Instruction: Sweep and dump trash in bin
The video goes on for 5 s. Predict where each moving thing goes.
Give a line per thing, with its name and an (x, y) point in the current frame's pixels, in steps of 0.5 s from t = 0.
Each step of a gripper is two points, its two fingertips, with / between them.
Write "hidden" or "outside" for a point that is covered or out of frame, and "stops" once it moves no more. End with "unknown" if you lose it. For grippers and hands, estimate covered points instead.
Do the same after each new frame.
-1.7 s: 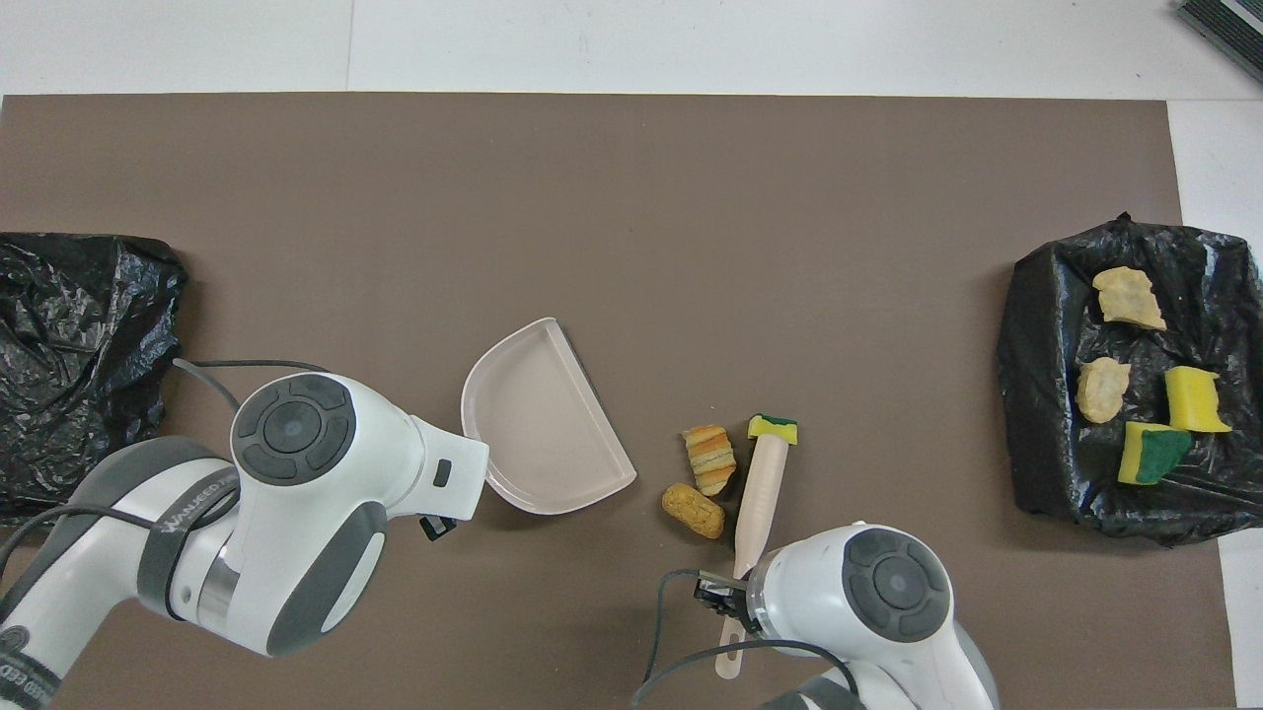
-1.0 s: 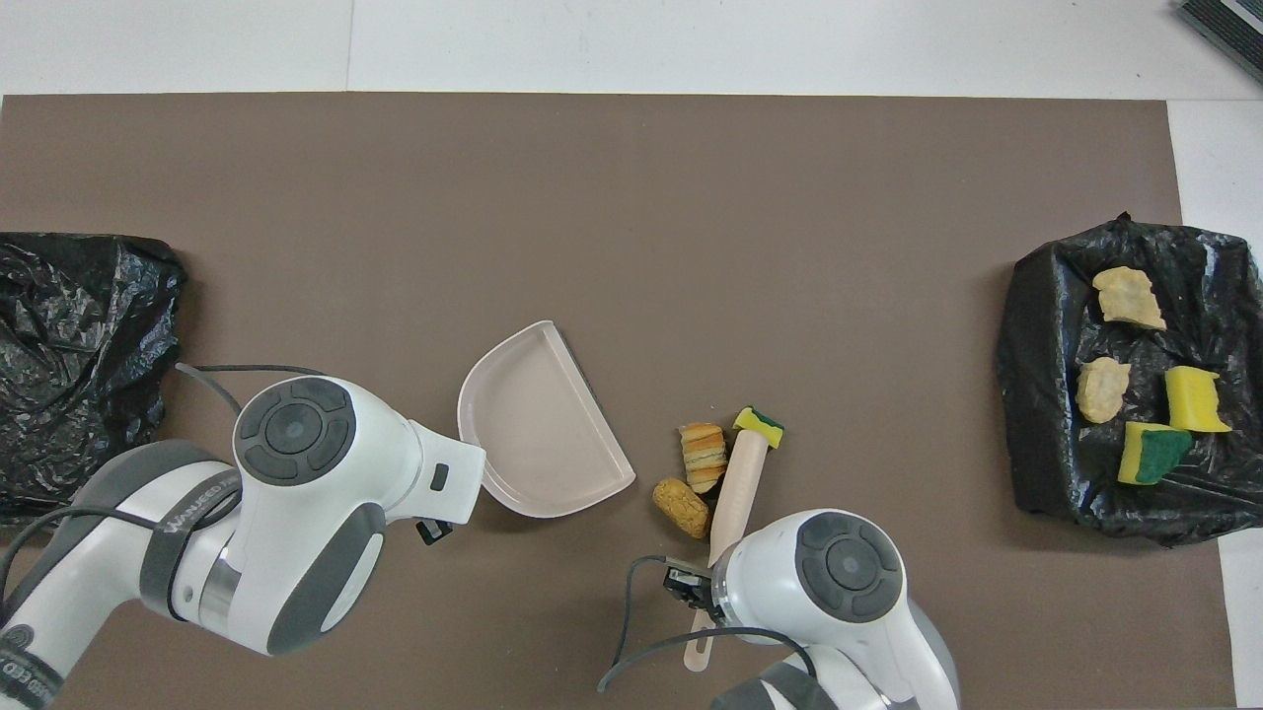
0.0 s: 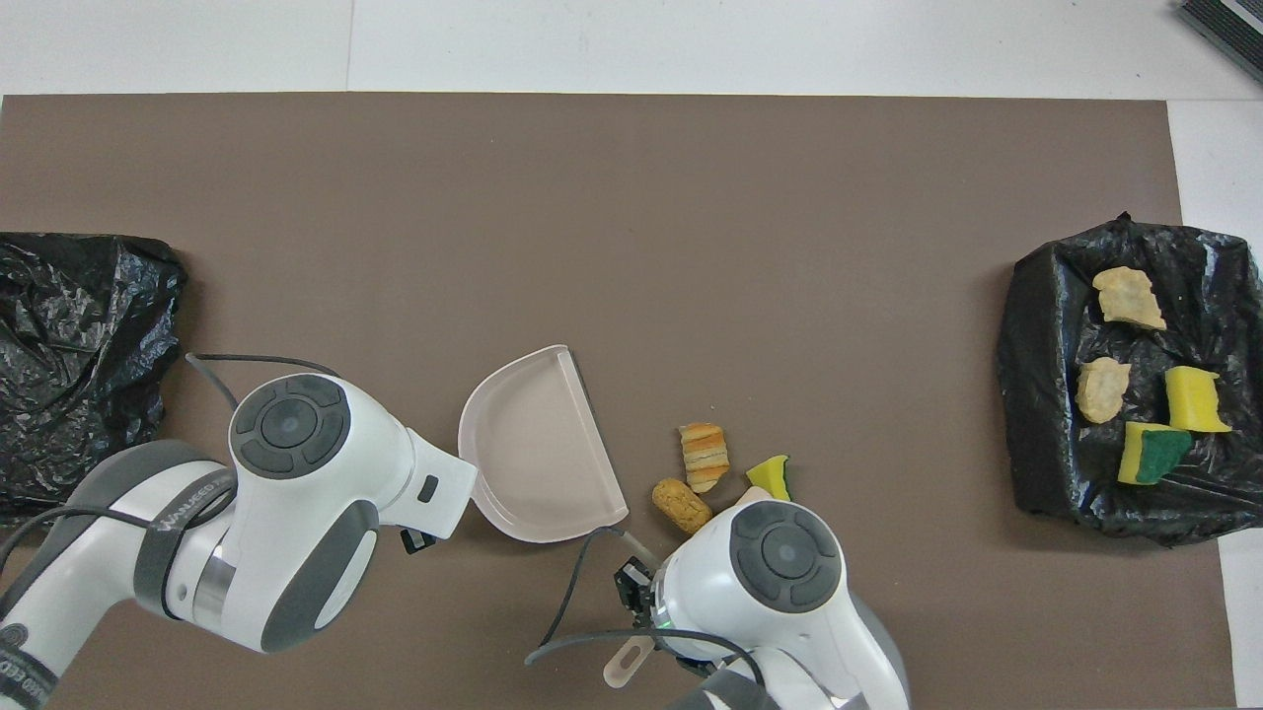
beige hand brush: (691, 582) (667, 523) (673, 485) (753, 451) (789, 421) (812, 401) (847, 398) (804, 418) (740, 442) (659, 467) (621, 469)
striped croissant piece: (703, 456) (694, 418) (681, 384) (679, 379) (679, 379) (679, 379) (679, 379) (679, 379) (658, 389) (590, 417) (507, 438)
brown nugget: (681, 505) (650, 469) (644, 452) (643, 450) (643, 450) (643, 450) (643, 450) (643, 450) (637, 460) (617, 483) (590, 490)
yellow-green sponge piece: (768, 477) (742, 440) (740, 382) (762, 351) (762, 334) (760, 328) (785, 327) (771, 338) (739, 370) (696, 412) (689, 417)
robot's right gripper: (662, 635)/(646, 618) (631, 590)/(614, 574) (641, 543)/(622, 531) (761, 513)/(739, 507) (803, 486)/(780, 485) (834, 464)/(812, 470) (910, 448)/(892, 458) (827, 477)/(810, 487) (787, 483)/(769, 490) (685, 530)/(666, 535) (619, 532)/(598, 535)

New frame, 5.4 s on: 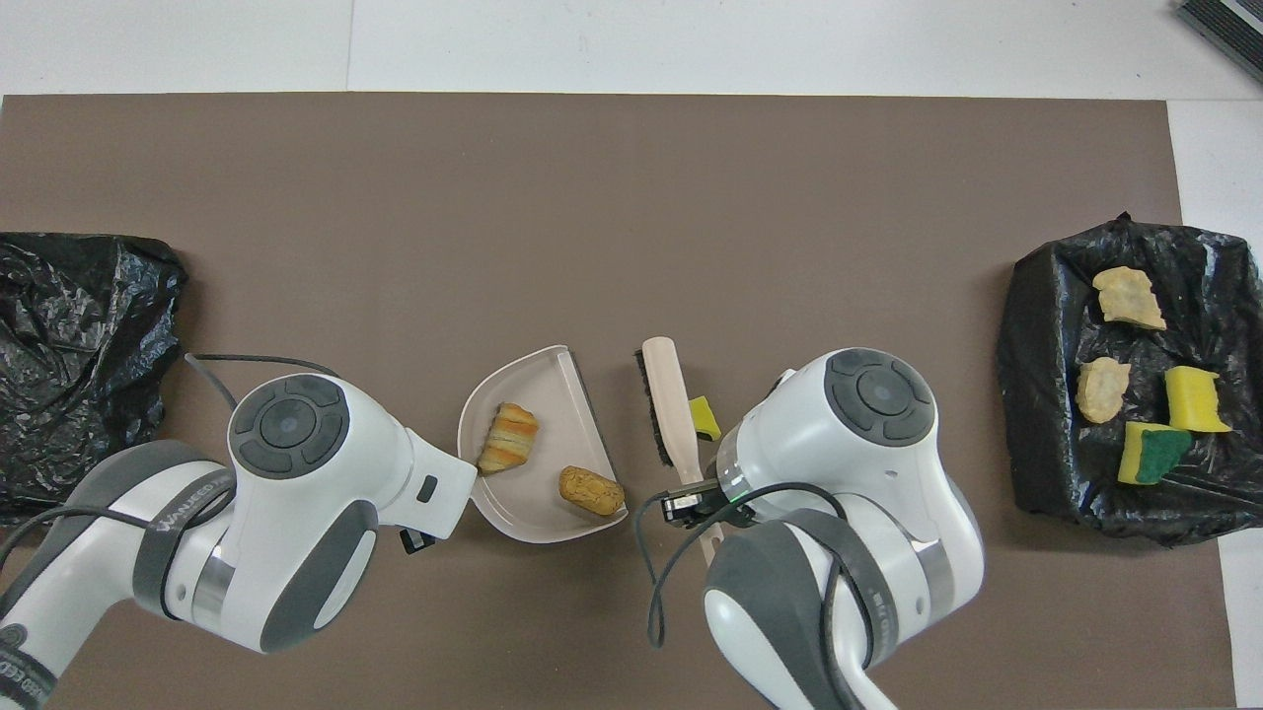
beige dustpan: (515, 454) (515, 454) (515, 452) (515, 452) (500, 440) (454, 402) (367, 360) (202, 347) (31, 371) (4, 414) hidden
beige hand brush: (683, 454) (814, 436) (758, 459) (634, 473) (628, 487) (678, 495) (637, 546) (607, 579) stops
striped croissant piece: (507, 438) (507, 438) (507, 436) (505, 436) (484, 428) (431, 392) (346, 351) (182, 348) (28, 355) hidden hidden
brown nugget: (590, 491) (590, 491) (592, 485) (590, 483) (555, 475) (507, 434) (432, 390) (275, 375) (79, 393) (4, 434) hidden
yellow-green sponge piece: (695, 418) (689, 416) (689, 416) (559, 412) (533, 406) (481, 366) (399, 320) (232, 307) (71, 302) hidden hidden
robot's left gripper: (424, 503)/(415, 479) (425, 503)/(415, 479) (426, 505)/(416, 482) (427, 505)/(416, 482) (418, 500)/(405, 479) (378, 475)/(363, 455) (282, 431)/(264, 411) (97, 443)/(77, 423) outside outside outside
robot's right gripper: (708, 514)/(687, 518) (837, 486)/(816, 489) (777, 511)/(757, 513) (647, 533)/(628, 535) (643, 547)/(623, 549) (728, 539)/(706, 541) (643, 620)/(621, 622) (608, 644)/(587, 645) (651, 619)/(581, 619) (751, 550)/(657, 561) (942, 419)/(850, 454)

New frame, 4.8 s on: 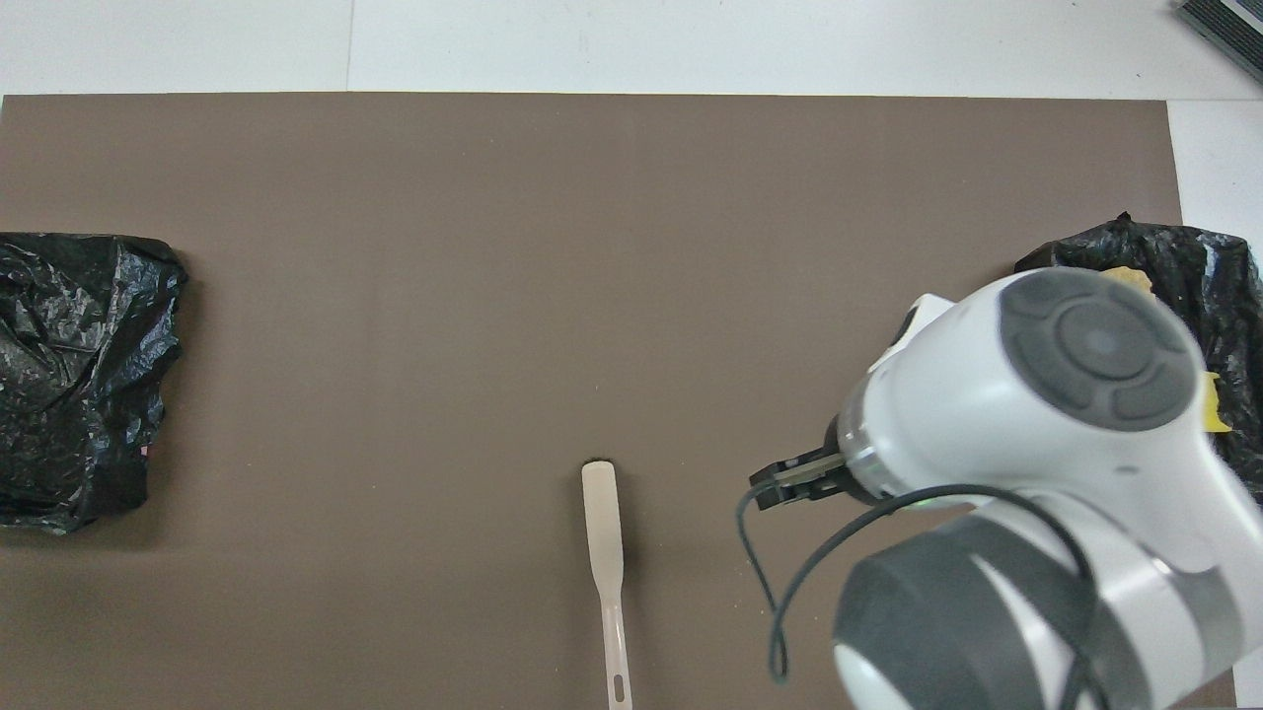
beige dustpan: hidden hidden hidden hidden hidden hidden (9, 297) (54, 246) (184, 220) (361, 206) (501, 223)
striped croissant piece: hidden hidden hidden (10, 318) (28, 315) (41, 314) (41, 314) (41, 314) (41, 314) hidden (41, 314)
brown nugget: hidden hidden hidden (26, 357) (52, 350) (71, 345) (71, 345) (71, 345) (71, 345) hidden (71, 345)
robot's left gripper: outside outside outside outside outside outside outside outside (126, 330)/(90, 323) (327, 313)/(294, 309) (502, 319)/(473, 319)
robot's right gripper: (866, 468)/(771, 494) (1046, 373)/(954, 415) (1171, 354)/(1065, 371) (1187, 348)/(1080, 354) (1212, 350)/(1104, 351) (1206, 347)/(1100, 347) (1205, 347)/(1100, 347) (1202, 347)/(1097, 347) (1207, 344)/(1101, 344) (1207, 323)/(1101, 323) (1205, 320)/(1100, 321)

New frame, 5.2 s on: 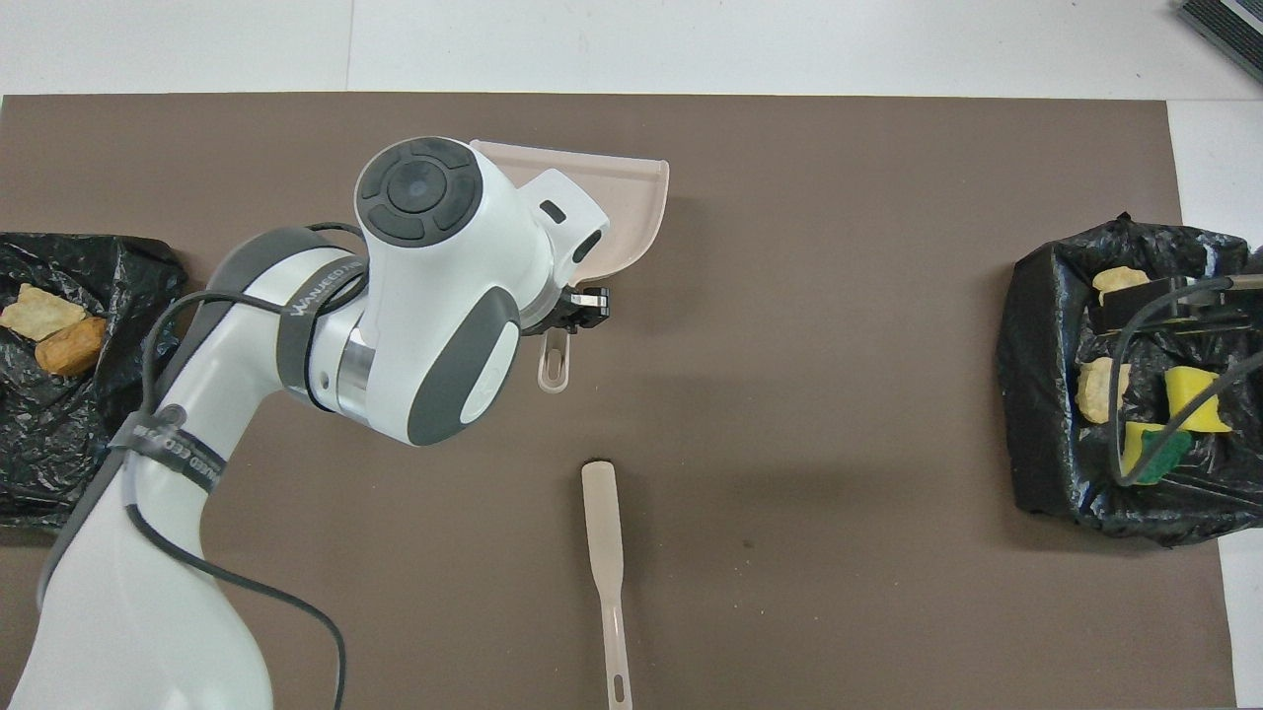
beige dustpan: (568, 233) (598, 257) (624, 278) stops
robot's left gripper: (570, 319)/(543, 320) (623, 346)/(597, 346) (629, 356)/(605, 356) (632, 355)/(603, 355) (621, 312)/(545, 319) (519, 304)/(438, 314) (410, 325)/(330, 334) (312, 347)/(233, 351) (227, 357)/(149, 353) (163, 380)/(82, 367) (102, 352)/(13, 330)
robot's right gripper: (1205, 320)/(1099, 320) (1183, 333)/(1080, 335) stops

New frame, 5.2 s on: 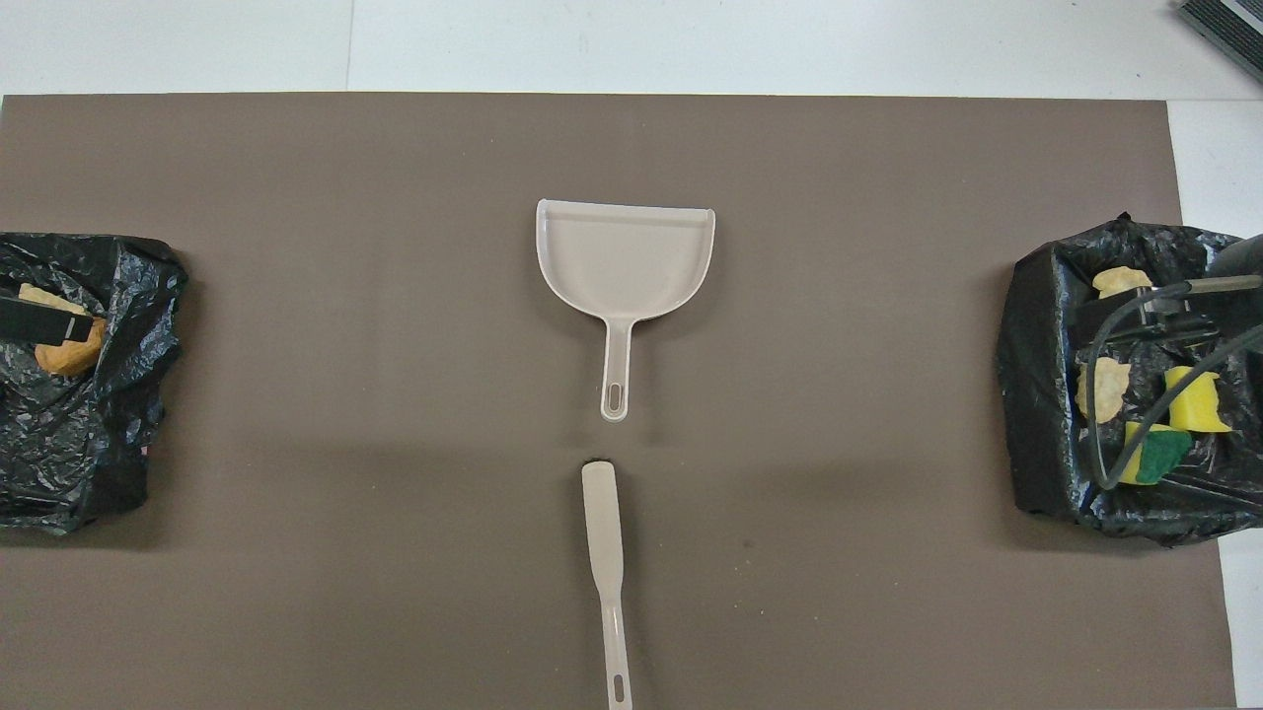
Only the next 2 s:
robot's left gripper: (76, 326)/outside (58, 290)/outside (73, 351)/outside (86, 381)/outside (104, 373)/outside

